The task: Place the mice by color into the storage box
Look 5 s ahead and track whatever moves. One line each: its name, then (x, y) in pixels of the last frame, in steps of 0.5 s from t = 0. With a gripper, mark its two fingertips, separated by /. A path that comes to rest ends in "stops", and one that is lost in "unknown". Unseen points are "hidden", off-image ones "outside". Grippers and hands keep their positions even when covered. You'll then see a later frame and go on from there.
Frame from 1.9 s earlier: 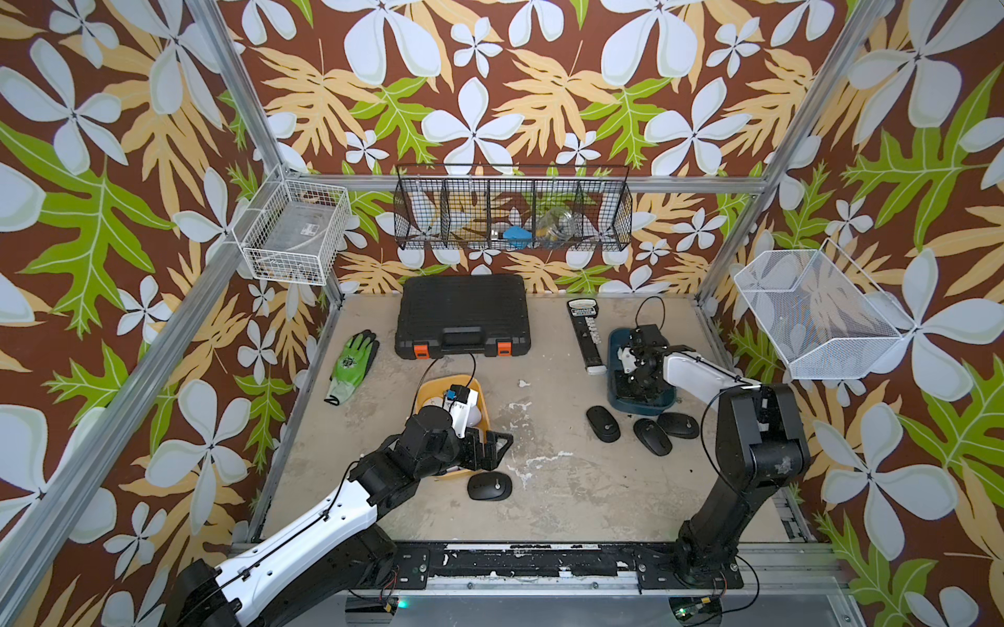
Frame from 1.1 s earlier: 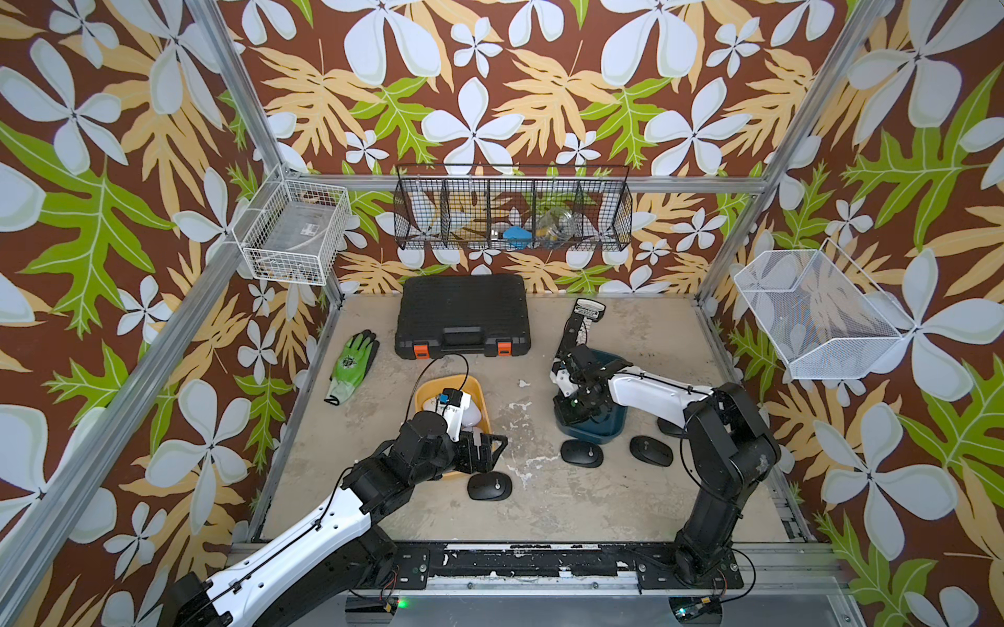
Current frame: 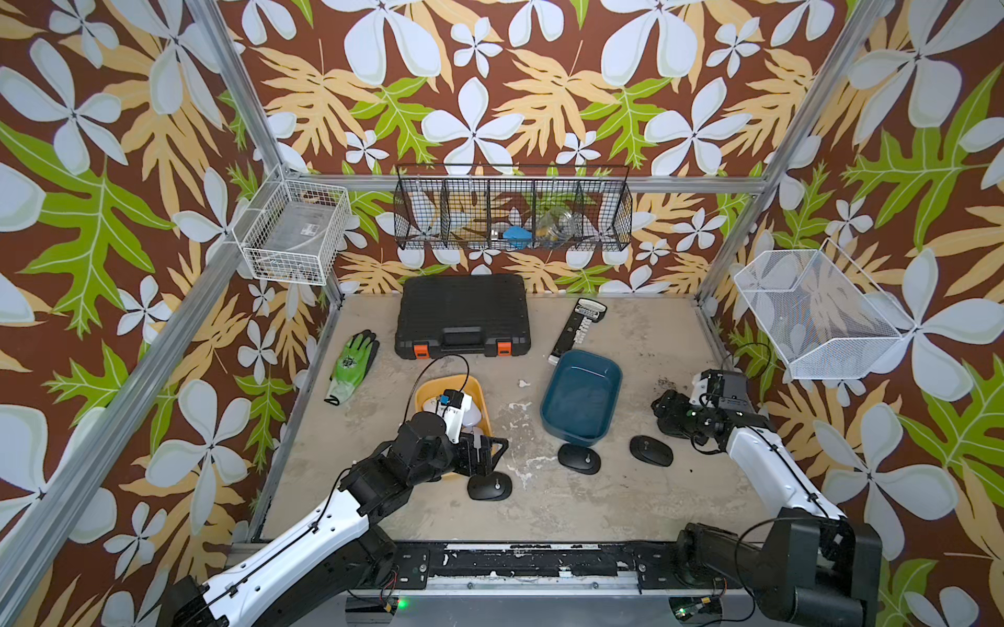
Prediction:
black mouse: (678, 425) (678, 425) (676, 417) (673, 404) (674, 398) (675, 395) (668, 397) (654, 395) stops
robot's left gripper: (475, 438)/(507, 444) (476, 440)/(509, 446) (477, 441)/(510, 447) (479, 441)/(512, 446) (479, 440)/(512, 446) (479, 442)/(512, 448) (478, 444)/(511, 449) (478, 442)/(511, 448) (480, 425)/(514, 433) (483, 412)/(517, 422) (478, 413)/(514, 423)
robot's right gripper: (653, 405)/(678, 422) (676, 431)/(678, 432) (672, 437)/(674, 438) (669, 412)/(670, 413) (671, 382)/(672, 383) (705, 384)/(707, 385) (687, 397)/(688, 398) (670, 380)/(683, 388) (636, 387)/(668, 400) (641, 389)/(667, 397) (645, 387)/(667, 395)

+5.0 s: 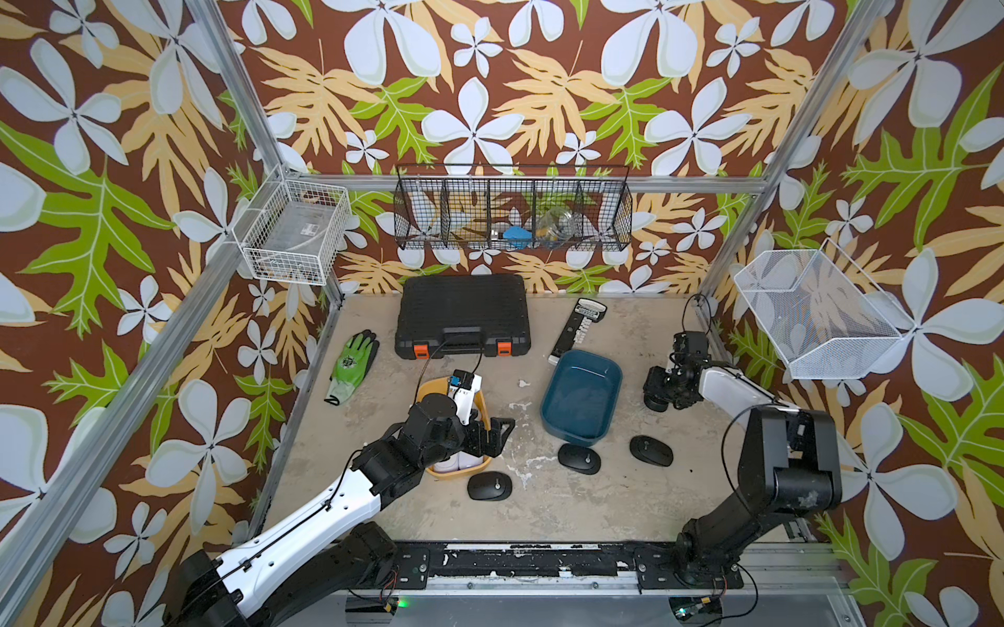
black mouse: (656, 393) (601, 375) (574, 382) stops
black mouse: (651, 450) (651, 450) (651, 450) (651, 450) (651, 450) (651, 450) (651, 450) (650, 447) (649, 435) (642, 428) (638, 425)
robot's right gripper: (645, 387)/(667, 395) (587, 367)/(606, 373) (562, 374)/(580, 384) (560, 370)/(578, 381) (561, 352)/(585, 368) (614, 404)/(615, 404) (631, 460)/(633, 461) (652, 468)/(654, 469) (662, 436)/(664, 437) (661, 404)/(666, 408) (624, 421)/(657, 428)

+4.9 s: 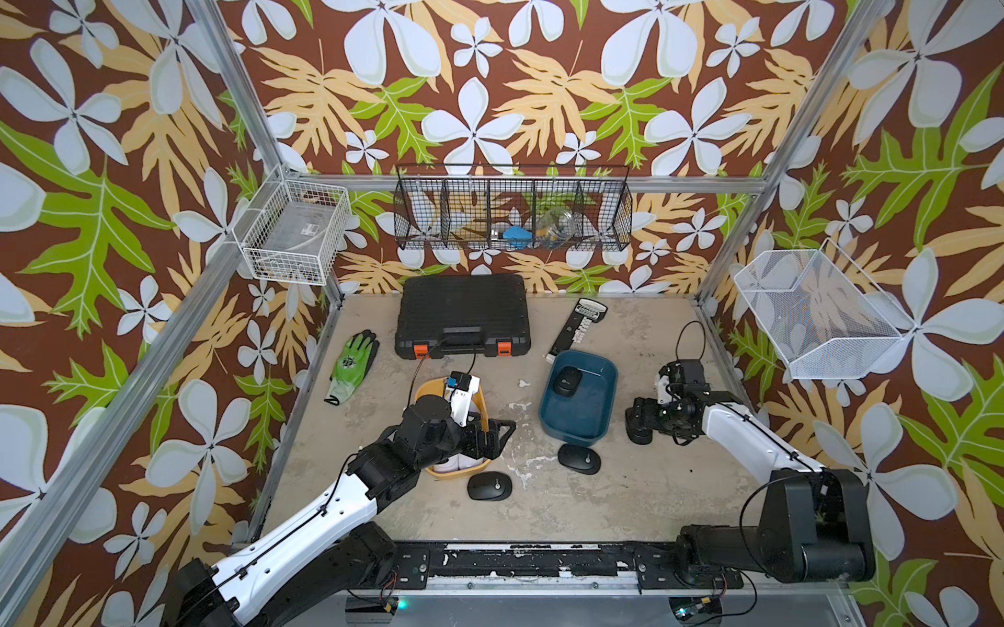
black mouse: (638, 425) (637, 424) (637, 416) (617, 371) (594, 376) (589, 382) (591, 384) (590, 385) (590, 386) (590, 384) (590, 375)
robot's right gripper: (630, 418)/(662, 426) (622, 427)/(652, 431) (627, 419)/(650, 422) (604, 372)/(628, 376) (579, 379)/(602, 386) (580, 380)/(600, 389) (580, 384)/(603, 394) (578, 370)/(604, 383) (571, 416)/(586, 416) (582, 449)/(586, 449) (598, 429)/(601, 430)

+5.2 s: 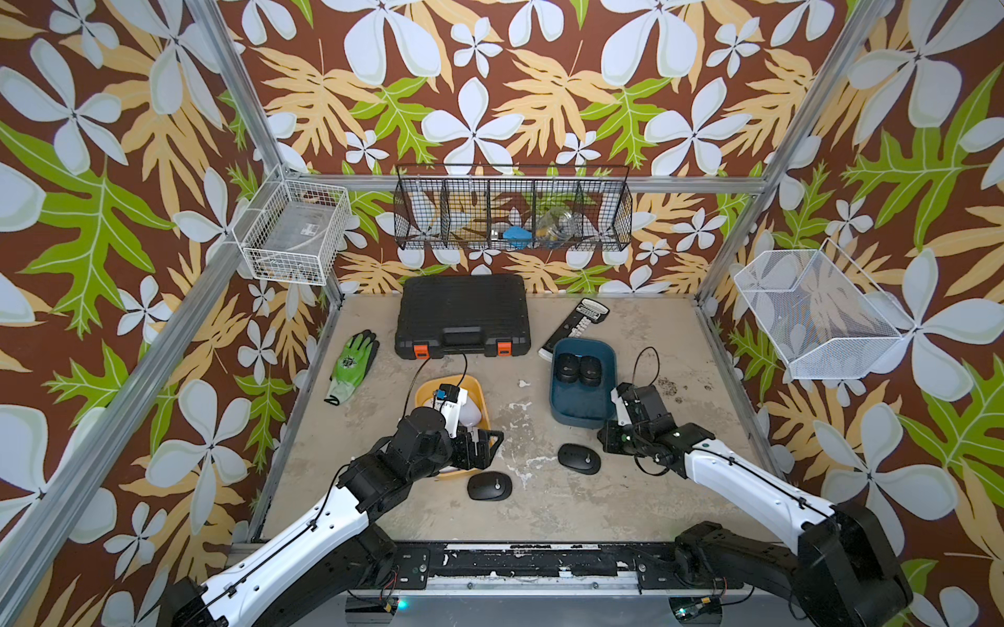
black mouse: (579, 458) (577, 459) (568, 464) (562, 465) (560, 466) (561, 460) (582, 412) (573, 398) (567, 397) stops
robot's left gripper: (468, 430)/(503, 436) (468, 433)/(502, 439) (470, 433)/(503, 440) (470, 431)/(503, 438) (467, 429)/(501, 436) (465, 430)/(499, 436) (466, 431)/(500, 437) (468, 432)/(502, 439) (468, 433)/(502, 439) (473, 444)/(505, 447) (460, 487)/(469, 484)
robot's right gripper: (597, 436)/(603, 437) (596, 450)/(601, 450) (581, 467)/(585, 467) (556, 466)/(587, 464) (548, 475)/(581, 469) (550, 468)/(573, 464) (568, 413)/(591, 416) (559, 397)/(579, 401) (554, 396)/(576, 401) (557, 379)/(582, 385) (568, 367)/(593, 371)

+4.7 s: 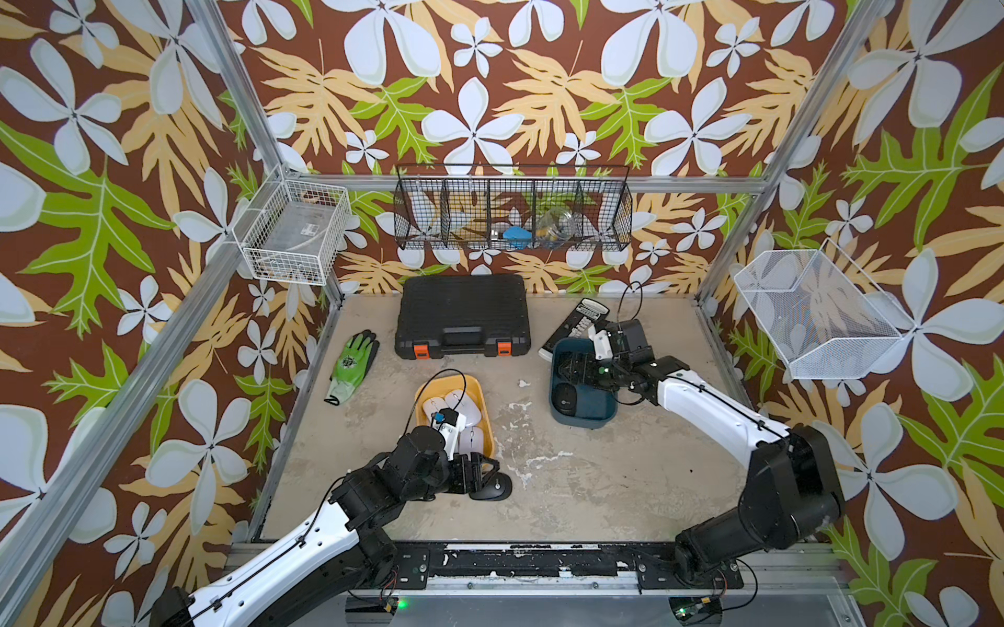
black mouse: (489, 486) (489, 486) (494, 485) (504, 482) (511, 480) (511, 480) (512, 472) (521, 453) (529, 443) (528, 442) (532, 419)
robot's left gripper: (474, 466)/(499, 465) (455, 490)/(463, 488) (461, 492)/(467, 491) (490, 483)/(497, 482) (494, 446)/(505, 445) (449, 409)/(484, 408) (435, 406)/(471, 405) (435, 412)/(472, 411) (449, 416)/(487, 420) (458, 414)/(497, 424) (461, 415)/(500, 430)
robot's right gripper: (560, 370)/(585, 375) (571, 371)/(596, 373) (576, 382)/(601, 384) (579, 393)/(605, 394) (561, 472)/(568, 469) (510, 517)/(511, 516) (500, 500)/(501, 499) (511, 451)/(512, 450) (508, 438)/(533, 423) (518, 450)/(544, 432) (521, 443)/(538, 433)

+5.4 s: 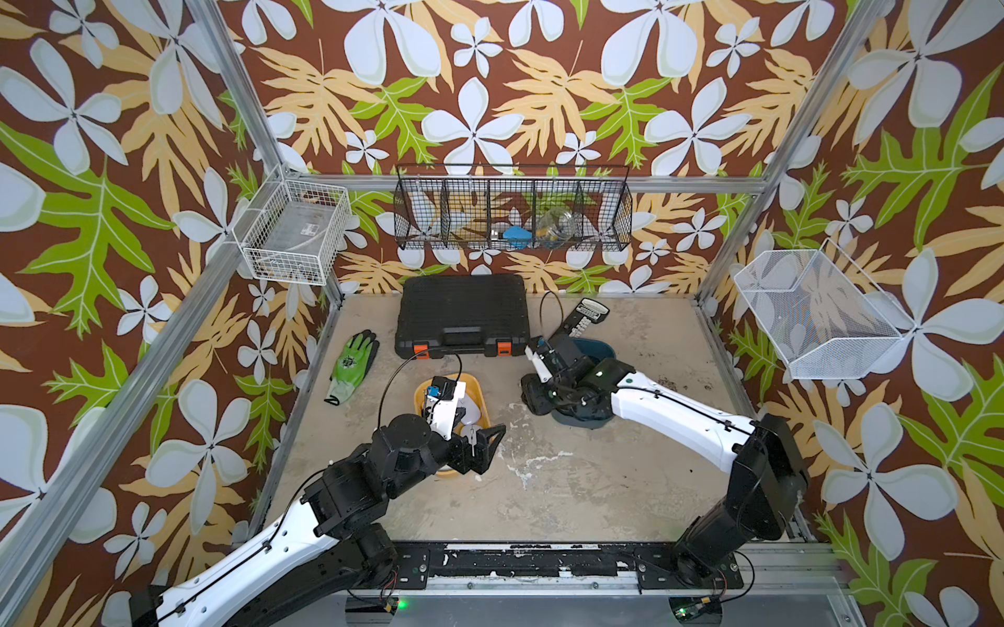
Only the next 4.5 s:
yellow storage box: (455, 425) (455, 425) (455, 425) (455, 425) (455, 425) (457, 424) (466, 421) (475, 419) stops
black mouse: (537, 395) (586, 388) (593, 399) stops
white mouse: hidden hidden hidden hidden (439, 414) (441, 413) (452, 410) (463, 406) stops
white mouse: (463, 406) (463, 406) (463, 406) (463, 406) (463, 406) (465, 406) (476, 403) (486, 401) stops
robot's left gripper: (466, 411)/(504, 429) (469, 409)/(507, 427) (469, 411)/(506, 429) (468, 412)/(507, 428) (430, 400)/(472, 399) (389, 417)/(395, 413) (418, 421)/(425, 417) (421, 395)/(443, 385) (381, 376)/(415, 361) (371, 370)/(411, 365)
robot's right gripper: (524, 398)/(545, 390) (577, 389)/(600, 391) (581, 394)/(603, 398) (582, 385)/(608, 389) (582, 371)/(611, 375) (583, 383)/(615, 383) (584, 389)/(616, 389) (588, 394)/(625, 392) (648, 380)/(688, 387) (647, 388)/(687, 393)

